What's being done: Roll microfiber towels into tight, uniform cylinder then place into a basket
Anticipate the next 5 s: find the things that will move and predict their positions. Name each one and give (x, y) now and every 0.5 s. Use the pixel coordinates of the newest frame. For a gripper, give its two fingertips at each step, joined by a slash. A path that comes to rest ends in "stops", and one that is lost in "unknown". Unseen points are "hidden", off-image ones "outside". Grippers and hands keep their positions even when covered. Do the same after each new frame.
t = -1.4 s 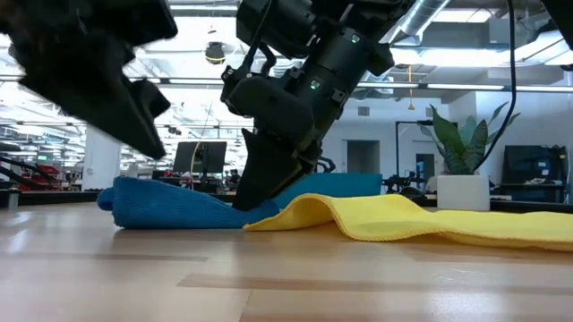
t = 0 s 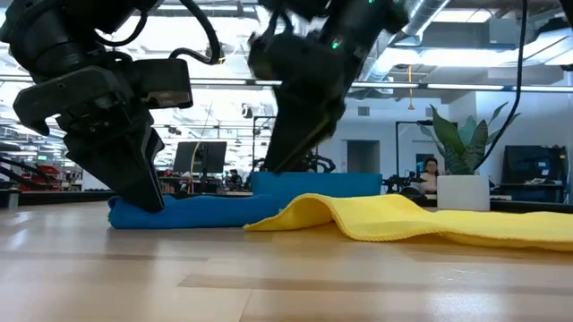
blue microfiber towel: (192, 212) (192, 212) (192, 212) (192, 212) (191, 210) (191, 209) (194, 210) (203, 211) (175, 198) (167, 208) (167, 207)
yellow microfiber towel: (421, 221) (421, 221) (421, 221) (421, 221) (421, 221) (421, 221) (421, 221) (424, 220) (432, 219) (438, 221) (437, 220)
robot's left gripper: (154, 220)/(150, 221) (152, 222)/(147, 223) (152, 222)/(148, 223) (153, 221)/(149, 222) (164, 191)/(157, 194) (148, 168)/(133, 173) (166, 200)/(134, 218) (155, 215)/(140, 228) (99, 196)/(96, 196) outside outside
robot's right gripper: (268, 167)/(274, 171) (268, 166)/(260, 159) (247, 213)/(238, 192) (256, 222)/(252, 206) (258, 219)/(258, 218) (258, 221)/(258, 219) (258, 221)/(258, 220) (261, 225)/(260, 224) (270, 197)/(268, 201) (286, 229)/(287, 236) (268, 221)/(269, 227)

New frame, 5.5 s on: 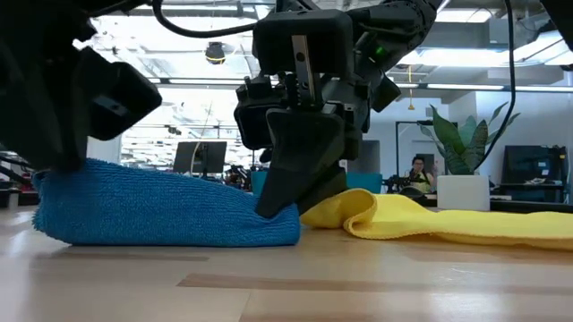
blue microfiber towel: (167, 207) (175, 208) (183, 210) (181, 214) (184, 216) (187, 211) stops
yellow microfiber towel: (437, 220) (436, 220) (435, 219) (435, 219) (435, 219) (434, 217) (439, 217) (466, 216) (461, 216) stops
robot's left gripper: (80, 167)/(64, 163) (153, 197)/(147, 197) (172, 178)/(166, 177) (179, 200)/(174, 200) (168, 221)/(165, 222) (161, 228)/(158, 228) (160, 229)/(157, 229) (159, 229)/(157, 230) (159, 229)/(157, 230) (160, 229)/(158, 229) (174, 225)/(172, 225)
robot's right gripper: (264, 219)/(266, 226) (263, 218)/(265, 225) (265, 218)/(267, 224) (265, 218)/(268, 224) (260, 211)/(268, 231) (257, 167)/(267, 200) (322, 211)/(327, 220) (395, 232)/(396, 227) (374, 166)/(375, 166) (362, 65)/(351, 74) (326, 129)/(297, 115)

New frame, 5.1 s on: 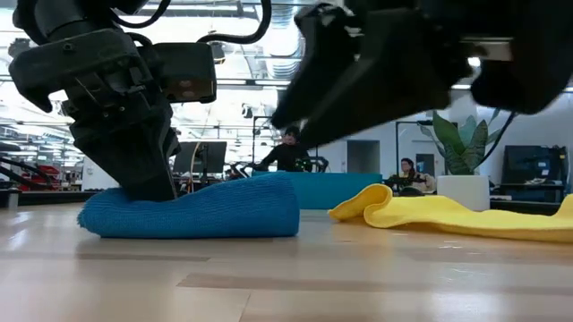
blue microfiber towel: (191, 210) (197, 210) (202, 213) (203, 211) (204, 209) (205, 210) (209, 211) (213, 213) (213, 212) (210, 211) (232, 217)
robot's left gripper: (176, 224)/(174, 224) (183, 222)/(182, 222) (187, 221)/(185, 221) (184, 201)/(180, 201) (152, 137)/(143, 137) (175, 158)/(137, 161) (173, 206)/(153, 218) (182, 195)/(159, 208) (190, 201)/(162, 220) (128, 229)/(124, 228) (78, 236)/(50, 223)
robot's right gripper: (300, 140)/(273, 120) (277, 202)/(259, 178) (291, 256)/(275, 230) (292, 250)/(291, 247) (292, 250)/(290, 248) (291, 250)/(289, 247) (295, 253)/(292, 250) (296, 254)/(293, 252) (296, 254)/(294, 252) (329, 259)/(323, 261) (345, 235)/(345, 244)

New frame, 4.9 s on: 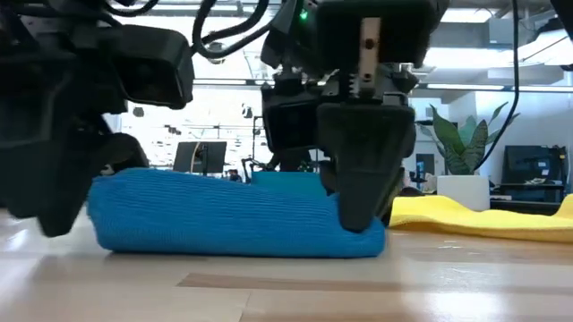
blue microfiber towel: (235, 217) (224, 215) (220, 214) (214, 216) (207, 218) stops
robot's left gripper: (68, 231)/(42, 217) (68, 206)/(33, 195) (138, 141)/(131, 139) (159, 209)/(158, 209) (141, 224)/(141, 224) (141, 207)/(141, 207) (139, 189)/(138, 189) (128, 216)/(127, 216) (124, 217)/(124, 217) stops
robot's right gripper: (353, 235)/(352, 245) (332, 234)/(333, 243) (327, 233)/(327, 243) (319, 231)/(321, 240) (307, 228)/(312, 247) (301, 217)/(310, 249) (305, 221)/(312, 245) (305, 218)/(311, 243) (299, 215)/(304, 242) (308, 192)/(316, 235) (321, 179)/(327, 219)

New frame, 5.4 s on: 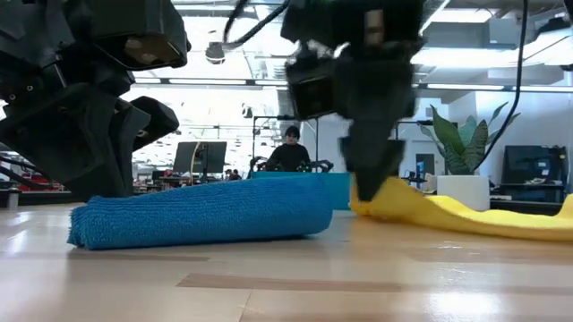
robot's left gripper: (121, 220)/(121, 220) (119, 222)/(118, 222) (117, 223)/(117, 223) (114, 225)/(114, 225) (119, 218)/(119, 218) (121, 130)/(121, 130) (170, 172)/(169, 172) (151, 226)/(151, 226) (138, 244)/(138, 244) (149, 241)/(149, 241) (157, 238)/(157, 238)
robot's right gripper: (363, 162)/(362, 198) (404, 108)/(354, 137) (322, 123)/(296, 125) (285, 186)/(263, 168) (292, 247)/(274, 230) (288, 248)/(286, 247) (285, 244)/(284, 245) (284, 242)/(284, 244) (277, 227)/(280, 238) (341, 164)/(333, 170) (279, 126)/(274, 134)

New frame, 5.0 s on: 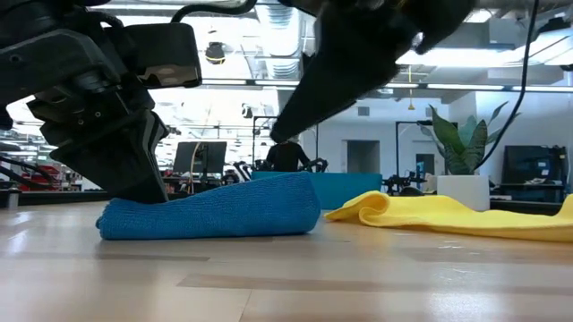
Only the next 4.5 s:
blue microfiber towel: (210, 210) (212, 211) (214, 211) (219, 210) (224, 210) stops
robot's left gripper: (157, 238)/(157, 238) (162, 235)/(162, 235) (161, 235)/(161, 235) (172, 226)/(172, 226) (200, 177)/(200, 177) (207, 207)/(206, 207) (200, 196)/(200, 196) (209, 189)/(209, 189) (203, 219)/(203, 219) (203, 220)/(203, 221)
robot's right gripper: (279, 126)/(274, 134) (255, 190)/(254, 190) (251, 190)/(252, 190) (264, 202)/(264, 202) (268, 205)/(269, 205) (268, 205)/(268, 205) (268, 205)/(269, 205) (267, 205)/(268, 206) (267, 206)/(270, 207) (262, 203)/(269, 203)

